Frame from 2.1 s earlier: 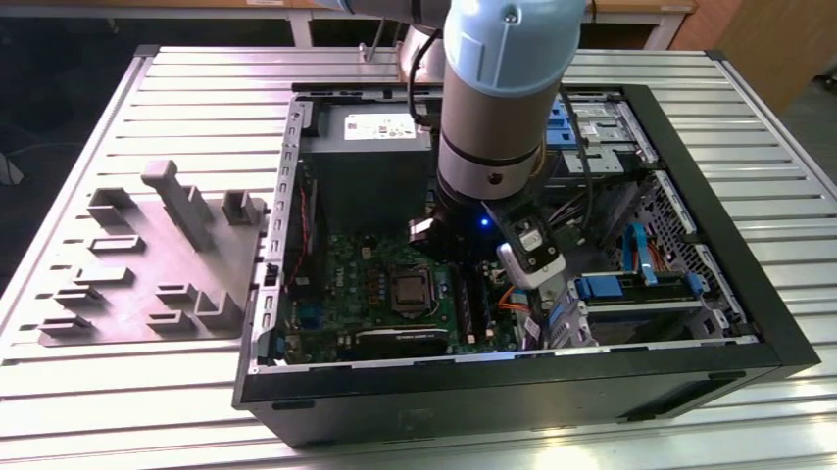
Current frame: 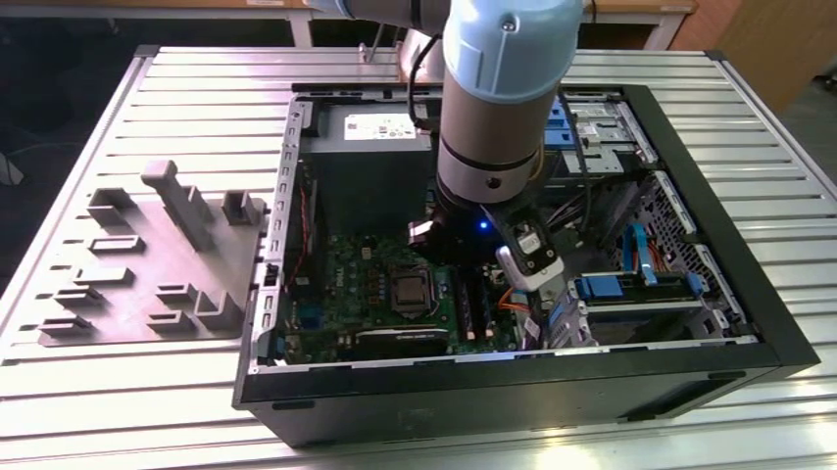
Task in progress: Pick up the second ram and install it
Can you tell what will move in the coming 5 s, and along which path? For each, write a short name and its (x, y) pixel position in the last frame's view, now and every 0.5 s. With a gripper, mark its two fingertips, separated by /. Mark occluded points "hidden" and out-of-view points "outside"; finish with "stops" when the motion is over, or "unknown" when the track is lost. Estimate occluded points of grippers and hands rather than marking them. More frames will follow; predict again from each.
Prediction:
gripper: (461, 276)/(454, 277) (463, 269)/(456, 269) (465, 261)/(457, 261) (465, 260)/(457, 261) (461, 260)/(461, 260) (461, 259)/(461, 259) (462, 258)/(461, 258) (462, 258)/(462, 258) (461, 253)/(461, 253) (459, 246)/(459, 246) (458, 246)/(458, 246)

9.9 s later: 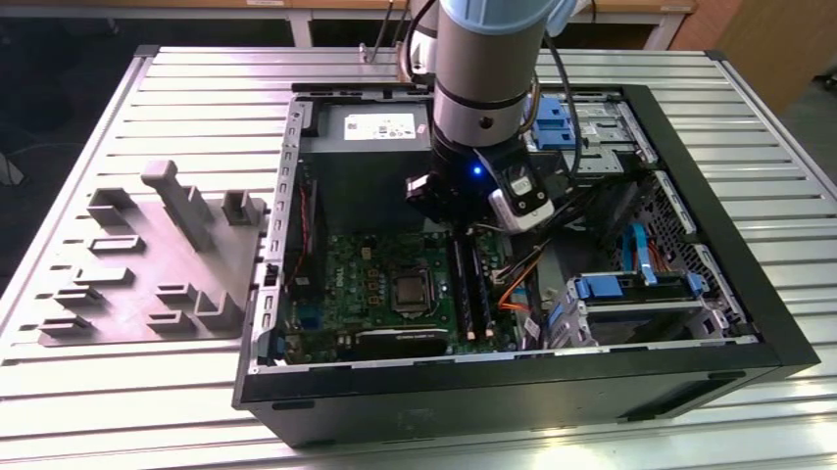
gripper: (454, 237)/(453, 237) (455, 245)/(455, 245) (457, 257)/(457, 257) (459, 269)/(459, 269) (461, 282)/(461, 282) (463, 292)/(463, 292) (463, 294)/(463, 294) (464, 298)/(464, 298) stops

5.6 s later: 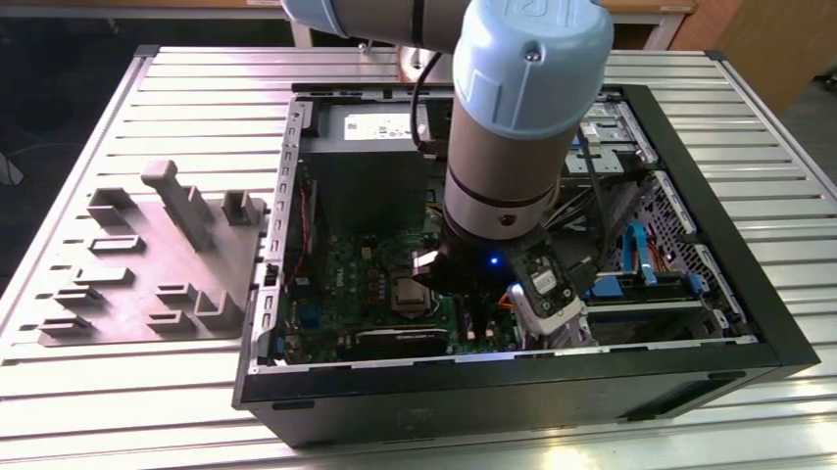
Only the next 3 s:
gripper: (463, 305)/(463, 305) (463, 305)/(463, 305) (463, 304)/(463, 304) (465, 298)/(465, 298) (466, 295)/(466, 295) (466, 294)/(465, 294) (464, 283)/(463, 283)

